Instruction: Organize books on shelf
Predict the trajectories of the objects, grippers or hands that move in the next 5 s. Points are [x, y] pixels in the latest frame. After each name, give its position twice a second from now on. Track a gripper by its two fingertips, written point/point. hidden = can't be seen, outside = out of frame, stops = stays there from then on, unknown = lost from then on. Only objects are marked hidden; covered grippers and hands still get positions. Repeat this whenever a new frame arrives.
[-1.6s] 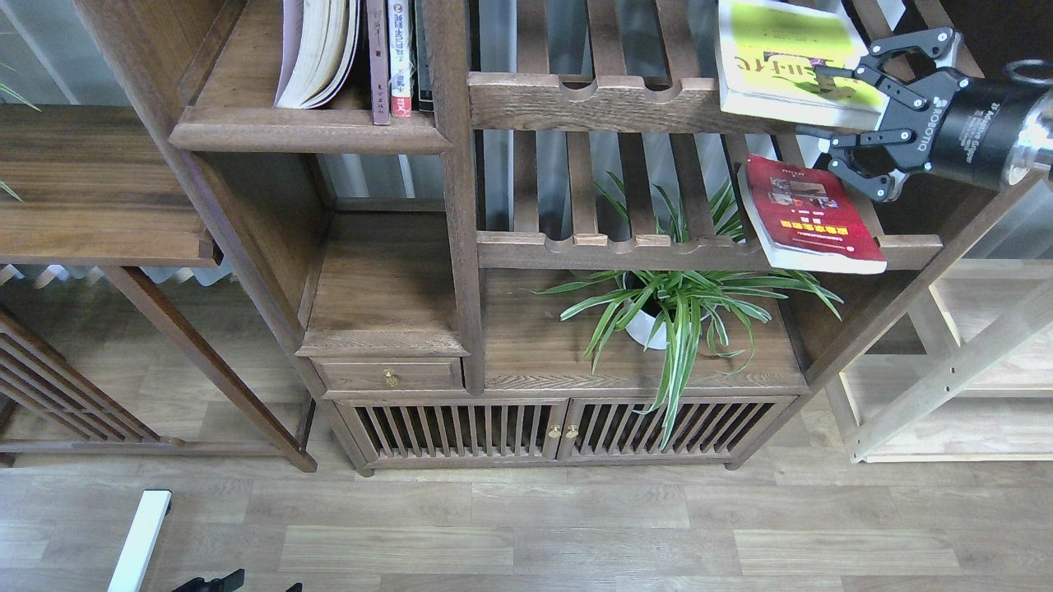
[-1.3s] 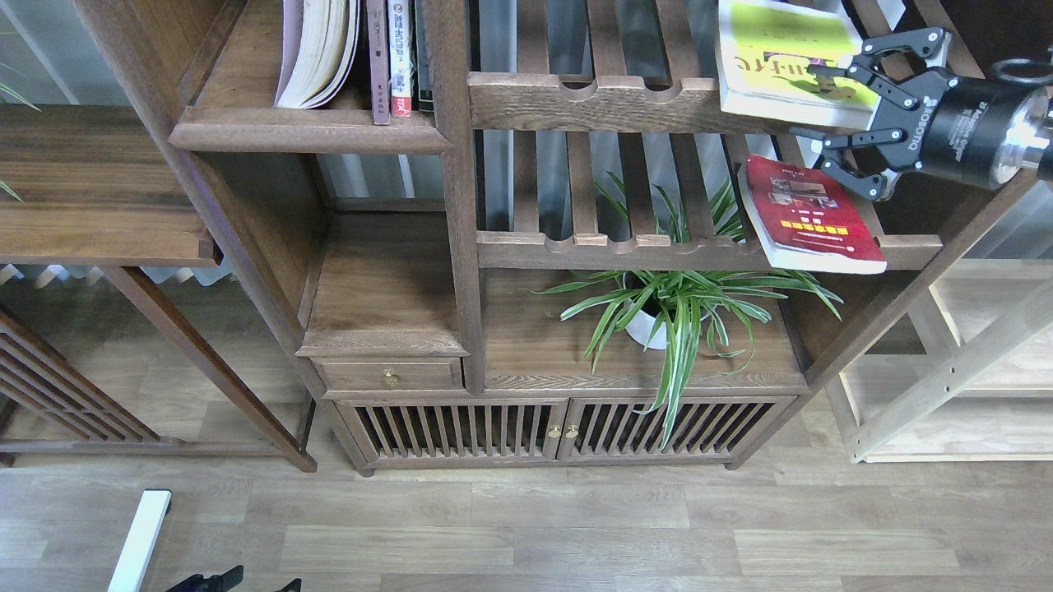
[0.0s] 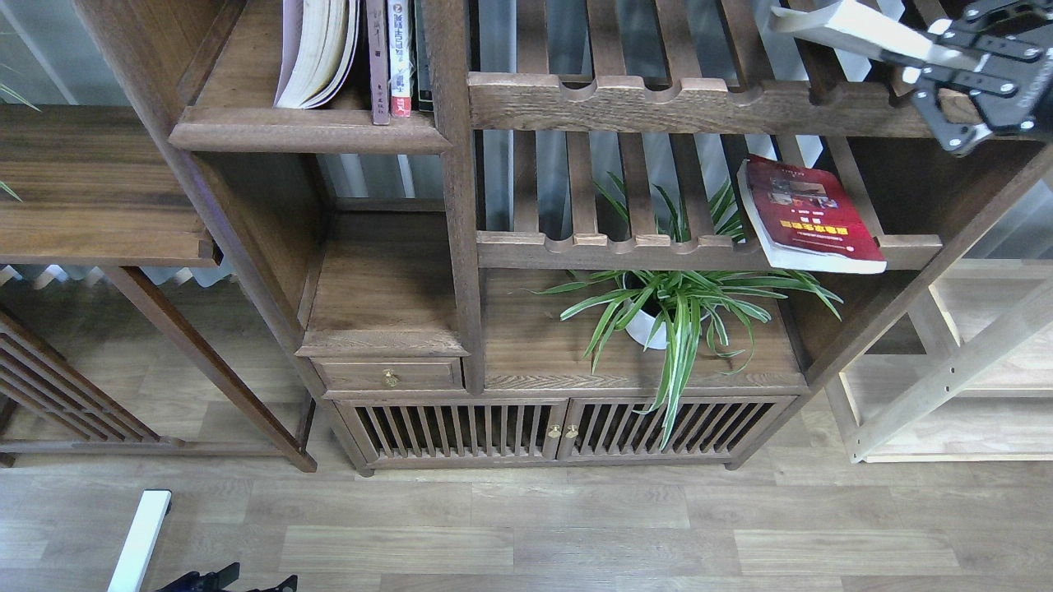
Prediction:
yellow-green and white book: [859, 33] [924, 44] [990, 55] [1021, 54] [1028, 45] [1025, 40] [1025, 50] [1026, 59] [1028, 54] [1027, 72] [1021, 130]
robot's left gripper: [269, 549]/outside [267, 544]/outside [270, 543]/outside [270, 543]/outside [265, 540]/outside [266, 536]/outside [266, 534]/outside [266, 533]/[258, 590] [271, 532]/[263, 590] stops
robot's right gripper: [903, 2]/[904, 3] [1006, 17]/[1007, 18] outside outside outside outside outside outside outside outside outside

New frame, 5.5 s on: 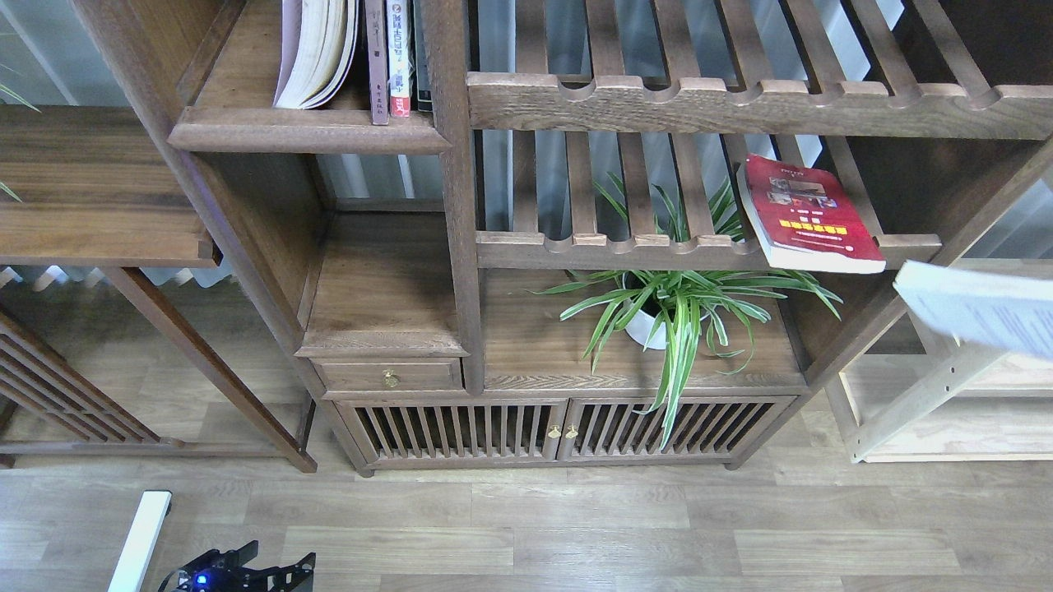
yellow-green and white book: [997, 311] [1021, 323] [1027, 333] [975, 353] [894, 406] [777, 461] [677, 487] [609, 492] [544, 485] [499, 466] [486, 445]
robot's left gripper: [286, 527]/[279, 585] [291, 529]/[284, 587] [302, 531]/[294, 588] [303, 531]/[296, 588] [316, 534]/[306, 590] [389, 502]/[370, 555] [465, 471]/[433, 514] [518, 487]/[473, 513] [487, 465]/[440, 485] [478, 458]/[431, 477] [466, 440]/[452, 446]
robot's right gripper: outside outside outside outside [974, 405]/[976, 406] [827, 463]/[829, 463] [716, 475]/[718, 474] [663, 473]/[665, 472] [592, 455]/[594, 455] [540, 434]/[542, 434] [517, 421]/[520, 420]

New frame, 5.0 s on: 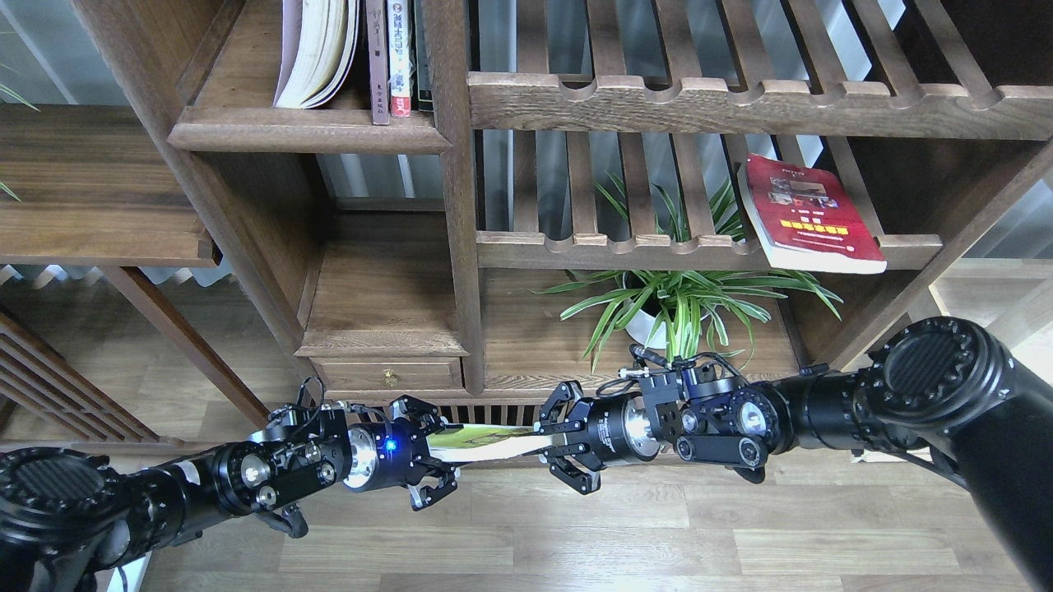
yellow-green and white book: [485, 444] [488, 443] [513, 422] [492, 381] [339, 302] [201, 177] [120, 92] [125, 37] [195, 20] [253, 24] [277, 29]
robot's left gripper: [466, 440]/[453, 445] [452, 456]/[452, 456] [481, 437]/[481, 437] [476, 404]/[476, 404] [329, 316]/[329, 316] [183, 181]/[183, 181] [100, 46]/[100, 46] outside outside outside outside
robot's right gripper: [517, 421]/[520, 420] [513, 421]/[531, 416] [685, 361]/[729, 373] [822, 410]/[871, 433] [848, 451]/[901, 474] [853, 460]/[907, 482] [866, 461]/[921, 483] [882, 468]/[940, 490] stops

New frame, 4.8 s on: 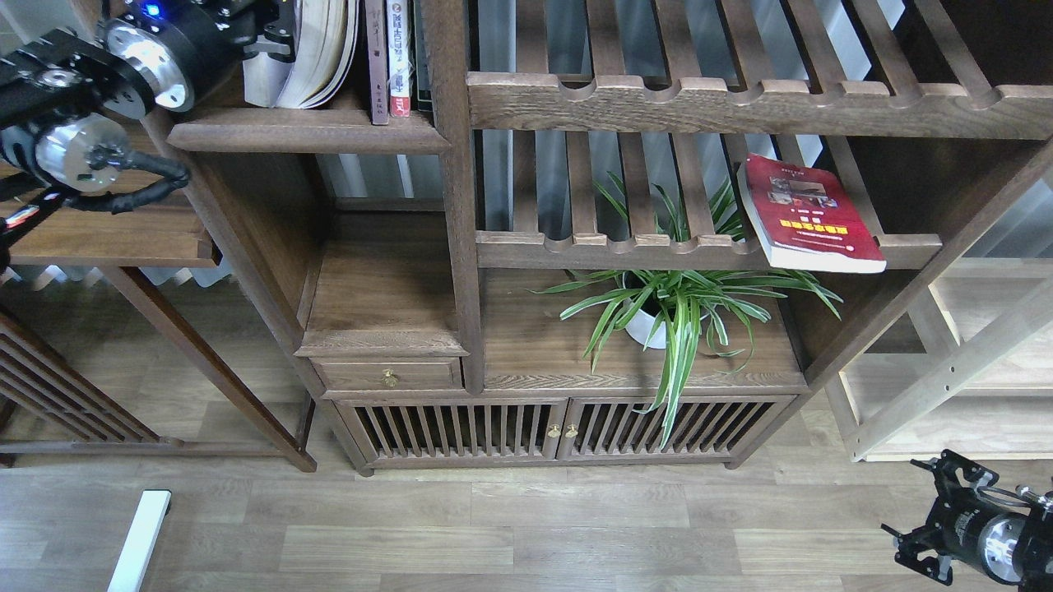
robot's left gripper: outside outside/[297, 35] outside/[287, 42] [273, 7]/[285, 91] [223, 179]/[225, 250] [236, 373]/[225, 432] [299, 481]/[286, 540] [319, 489]/[307, 546] [315, 483]/[304, 540] stops
robot's right gripper: [880, 462]/[938, 484] [879, 460]/[936, 482] [878, 463]/[935, 485] [880, 470]/[938, 492] [880, 476]/[939, 497] [861, 404]/[913, 427] [899, 282]/[946, 310] [872, 246]/[920, 265] [812, 245]/[864, 250] [813, 216]/[859, 214] [837, 210]/[842, 210]

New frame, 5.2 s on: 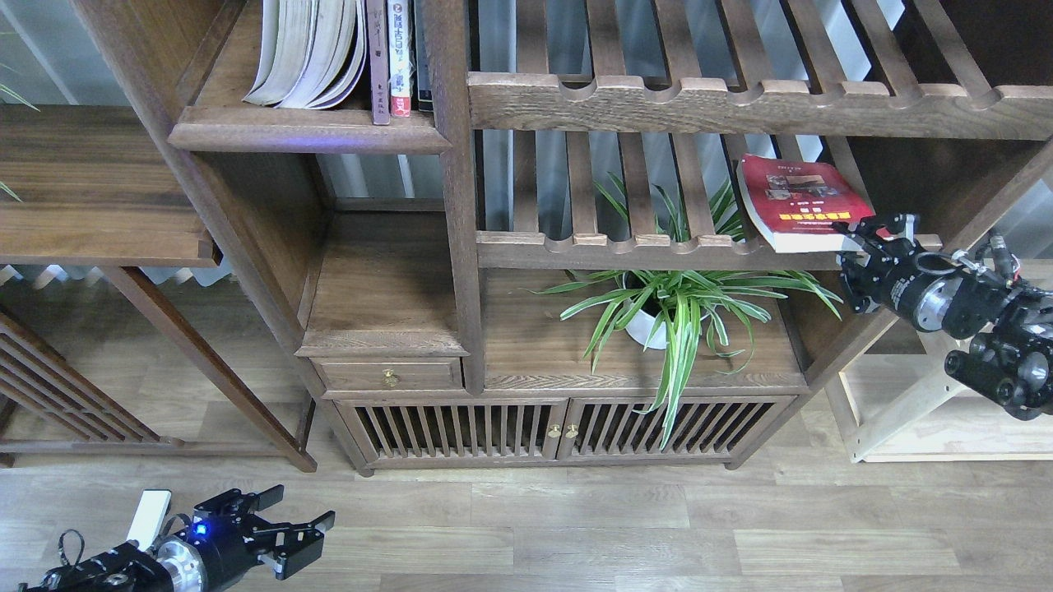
red book: [806, 204] [845, 220] [897, 247] [944, 293] [988, 376] [875, 443] [729, 504] [613, 541] [549, 513] [485, 484] [482, 478]
robot's left gripper: [312, 477]/[301, 533] [308, 475]/[297, 531] [304, 473]/[294, 528] [302, 470]/[292, 525] [309, 454]/[300, 508] [407, 447]/[388, 497] [500, 494]/[466, 534] [534, 533]/[485, 548] [492, 514]/[442, 526] [489, 503]/[441, 517] [479, 472]/[466, 476]
robot's right gripper: [840, 209]/[841, 209] [867, 219]/[868, 219] [971, 253]/[972, 253] [1017, 294]/[1019, 295] outside [940, 461]/[943, 462] [748, 512]/[750, 512] [667, 523]/[668, 523] [601, 487]/[603, 487] [523, 460]/[525, 459] [509, 460]/[511, 459]

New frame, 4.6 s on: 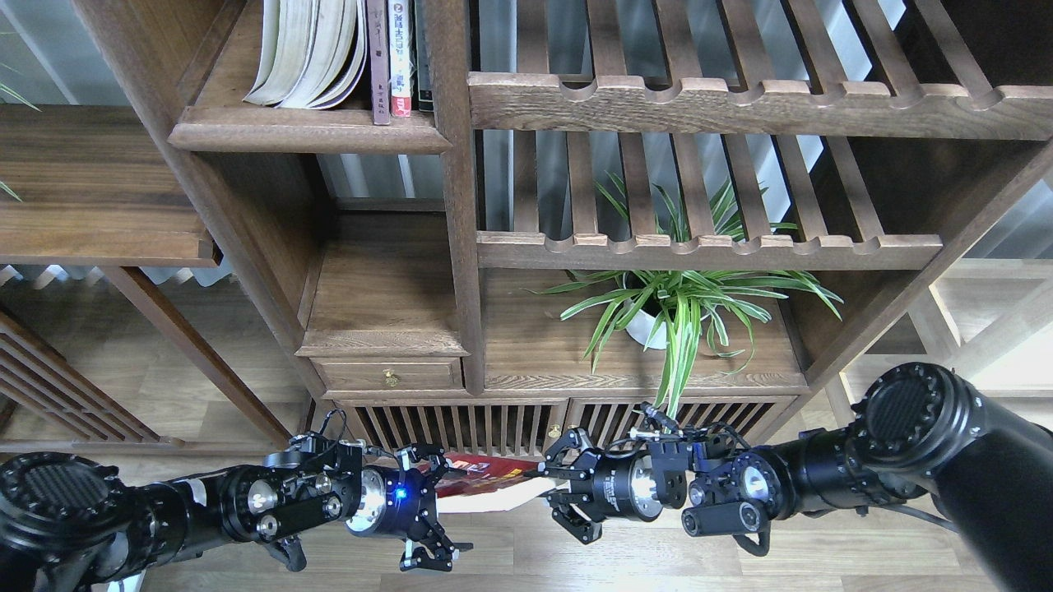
red book: [480, 482] [483, 477] [495, 456] [468, 387] [401, 282] [235, 151] [131, 60] [144, 27] [178, 12] [198, 8] [242, 18]
robot's left gripper: [485, 496]/[446, 507] [471, 475]/[471, 475] [470, 469]/[470, 469] [519, 426]/[519, 426] [425, 301]/[425, 301] [252, 151]/[252, 151] [122, 32]/[122, 32] outside outside outside outside
robot's right gripper: [515, 462]/[517, 461] [509, 460]/[511, 459] [519, 449]/[550, 441] [677, 397]/[713, 399] [772, 427]/[817, 436] [790, 438]/[840, 451] [795, 447]/[847, 460] [797, 450]/[849, 463] [802, 451]/[855, 463] [808, 450]/[862, 463] [811, 450]/[864, 463]

